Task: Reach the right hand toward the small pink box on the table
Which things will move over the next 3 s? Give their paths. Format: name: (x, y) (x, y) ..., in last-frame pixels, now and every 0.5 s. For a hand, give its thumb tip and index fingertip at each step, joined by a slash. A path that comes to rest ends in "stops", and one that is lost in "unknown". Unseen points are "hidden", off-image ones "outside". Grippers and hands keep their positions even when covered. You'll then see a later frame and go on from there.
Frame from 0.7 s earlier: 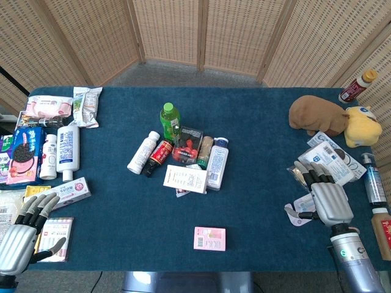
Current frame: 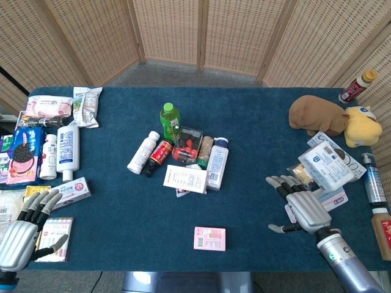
small pink box: (210, 239) (210, 239) (210, 239) (210, 239) (212, 230) (217, 209) (221, 192)
left hand: (67, 236)/(61, 194) (64, 231)/(57, 189) (57, 230)/(49, 188) (51, 231)/(41, 189) (48, 233)/(36, 191) (50, 235)/(39, 194) (51, 237)/(40, 196)
right hand: (269, 226)/(267, 178) (243, 248)/(228, 203) (229, 258)/(210, 215) (221, 258)/(201, 218) (221, 247)/(202, 209) (224, 227)/(212, 190) (227, 211)/(221, 175)

